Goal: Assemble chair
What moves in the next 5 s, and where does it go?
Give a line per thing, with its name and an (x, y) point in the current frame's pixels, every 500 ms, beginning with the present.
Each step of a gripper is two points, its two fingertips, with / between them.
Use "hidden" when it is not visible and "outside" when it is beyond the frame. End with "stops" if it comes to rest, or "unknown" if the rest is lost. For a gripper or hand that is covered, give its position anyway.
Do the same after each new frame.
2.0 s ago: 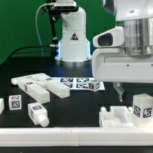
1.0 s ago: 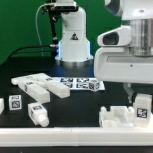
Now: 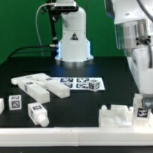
white chair leg: (142, 111) (137, 111) stops
white chair leg: (38, 114) (38, 114) (38, 114) (38, 114) (38, 114) (38, 114) (38, 114) (38, 114) (38, 114) (45, 111) (54, 106)
white chair seat: (123, 119) (120, 118) stops
gripper: (145, 102)/(147, 107) (147, 102)/(147, 107) (132, 83)/(140, 90) (128, 84)/(140, 91) (107, 84)/(125, 88) (87, 90)/(90, 96) (90, 92)/(83, 99) (58, 102)/(37, 110) (54, 106)/(31, 114) (47, 114)/(24, 122) (42, 116)/(33, 120)

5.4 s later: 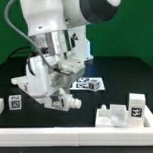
white chair leg: (62, 102) (61, 103) (65, 103) (67, 103) (69, 102) (72, 101) (76, 99) stops
gripper: (65, 103)/(60, 106) (63, 104)/(64, 107) (63, 104)/(70, 106) (65, 105)/(75, 105) (69, 103)/(79, 103) (68, 103)/(78, 103) (72, 99)/(83, 100) (63, 93)/(84, 94) (61, 90)/(81, 92) (62, 98)/(83, 98) (60, 99)/(80, 102)

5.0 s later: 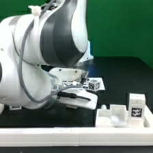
white chair leg: (76, 99) (75, 96) (78, 84) (83, 84) (96, 80) (104, 85) (105, 90) (106, 98) (103, 104) (105, 106) (106, 107)
gripper: (60, 99)/(80, 102) (65, 100)/(74, 102) (72, 80)/(82, 80) (72, 83)/(82, 83) (85, 73)/(98, 72) (100, 73)/(114, 73) (97, 77)/(111, 77) (100, 86)/(114, 86) (96, 91)/(110, 92) (99, 96)/(113, 96) (92, 95)/(121, 96)

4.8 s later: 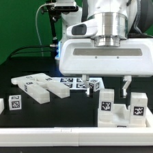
white chair leg: (138, 109) (138, 109) (138, 109) (137, 109) (140, 110) (142, 111) (142, 111) (142, 111) (142, 111) (143, 111) (143, 111)
white chair leg: (106, 107) (106, 107) (106, 107) (104, 107) (107, 109) (109, 110) (109, 110) (109, 110) (107, 110) (109, 111) (110, 111)
white chair seat: (121, 117) (121, 117) (121, 117) (120, 117) (121, 118) (122, 119) stops
gripper: (97, 96)/(115, 97) (89, 95)/(120, 96) (90, 96)/(116, 97) (98, 96)/(110, 98) (105, 97)/(110, 101) (106, 98)/(110, 102) (95, 97)/(120, 101) (92, 102)/(122, 103) (100, 102)/(113, 104) (108, 103)/(111, 107) (103, 99)/(119, 106)

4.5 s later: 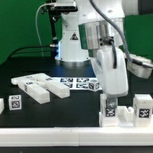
gripper: (108, 103)/(111, 107) (103, 99)/(119, 106) (95, 101)/(124, 105) (97, 103)/(124, 103) (104, 103)/(117, 105) (109, 102)/(112, 107) (108, 99)/(113, 107) (101, 97)/(121, 105) (95, 103)/(127, 105) (103, 104)/(117, 105) (106, 102)/(113, 107)

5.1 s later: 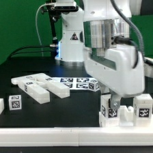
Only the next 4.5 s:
gripper: (108, 102)/(113, 107) (110, 102)/(109, 107) (110, 86)/(116, 95) (110, 85)/(117, 94) (105, 85)/(128, 89) (101, 87)/(130, 87) (95, 88)/(124, 86) (84, 89)/(113, 87) (80, 101)/(109, 103) (90, 117)/(118, 117)

